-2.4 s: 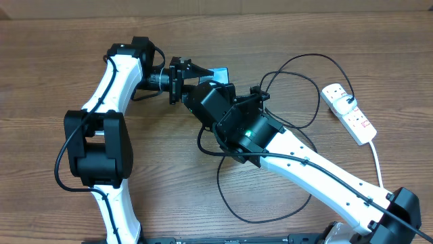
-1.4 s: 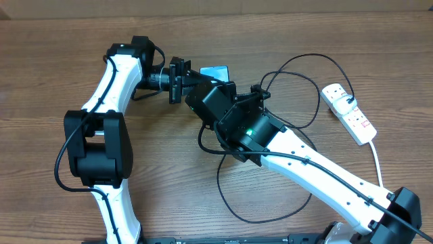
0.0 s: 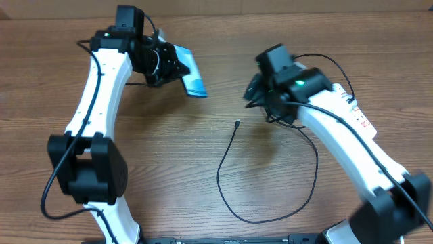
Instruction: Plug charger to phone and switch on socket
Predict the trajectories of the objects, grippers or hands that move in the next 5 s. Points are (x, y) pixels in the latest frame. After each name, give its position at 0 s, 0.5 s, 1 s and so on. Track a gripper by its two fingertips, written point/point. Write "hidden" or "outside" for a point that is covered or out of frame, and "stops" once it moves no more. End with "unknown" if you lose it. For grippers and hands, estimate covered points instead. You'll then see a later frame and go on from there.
blue-screen Galaxy smartphone: (190, 71) (183, 73) (177, 76) (170, 78) stops
robot's left gripper: (185, 73)/(185, 73) (167, 77)/(167, 77) stops
robot's right gripper: (250, 96)/(279, 110) (232, 122)/(253, 128) (232, 132)/(248, 136) (233, 132)/(246, 135) (233, 130)/(242, 133) (233, 130)/(239, 132) (233, 130)/(239, 132) (235, 131)/(239, 132) (235, 131)/(238, 132) stops

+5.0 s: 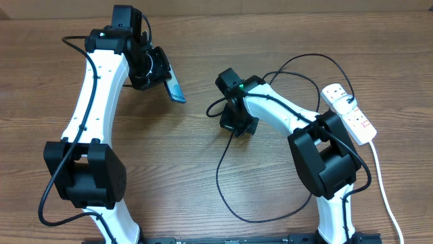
blue-screen Galaxy smartphone: (170, 78) (188, 53) (204, 39) (211, 40) (213, 41) (215, 43) stops
black charger cable: (284, 131) (282, 128) (280, 126) (279, 124) stops
robot's left gripper: (167, 77)/(168, 77) (186, 57)/(186, 57) (206, 39)/(206, 39) (208, 42)/(208, 42) (211, 44)/(211, 44) (212, 45)/(212, 45) (215, 47)/(215, 47) stops
robot's right gripper: (235, 131)/(235, 131) (233, 122)/(233, 122) (213, 115)/(213, 115) (218, 112)/(218, 112) (216, 106)/(216, 106) (217, 103)/(217, 103) stops

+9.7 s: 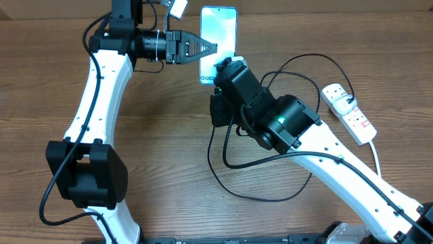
robot's right gripper: (219, 101)/(219, 101) (219, 101)/(219, 101) (219, 101)/(219, 101) (219, 101)/(219, 101) (219, 101)/(219, 101) (219, 101)/(219, 101) (218, 101)/(218, 101) (218, 100)/(218, 100) (218, 98)/(218, 98) (218, 97)/(218, 97) (215, 94)/(224, 92)

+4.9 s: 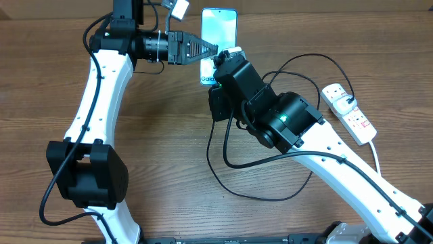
blue-screen Galaxy smartphone: (219, 47) (214, 59) (213, 82) (212, 103) (209, 107) (208, 110) stops
black charger cable: (279, 121) (277, 123) (276, 129) (276, 134) stops
robot's left gripper: (215, 49)/(215, 49) (208, 62)/(208, 62) (207, 84)/(207, 84) (211, 104)/(211, 104) (207, 108)/(207, 108) (199, 113)/(210, 111) (190, 112)/(210, 107) (159, 64)/(190, 61) (134, 54)/(171, 50) stops
robot's right gripper: (215, 93)/(223, 91) (214, 100)/(251, 97) (272, 86)/(307, 99) (284, 86)/(320, 100) (313, 80)/(347, 99) (323, 81)/(357, 102) (362, 81)/(391, 108) (400, 84)/(424, 114) (397, 87)/(421, 115) (379, 89)/(409, 109) (372, 92)/(401, 111)

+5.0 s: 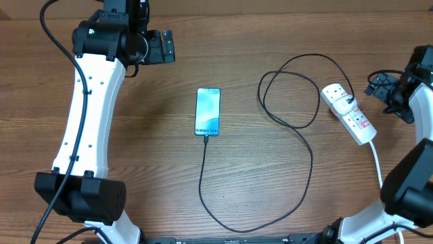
robot's right gripper: (372, 92)/(401, 111) (363, 104)/(390, 123) (360, 107)/(386, 126) (359, 109)/(385, 128) (359, 109)/(384, 129) (358, 108)/(383, 128) stops

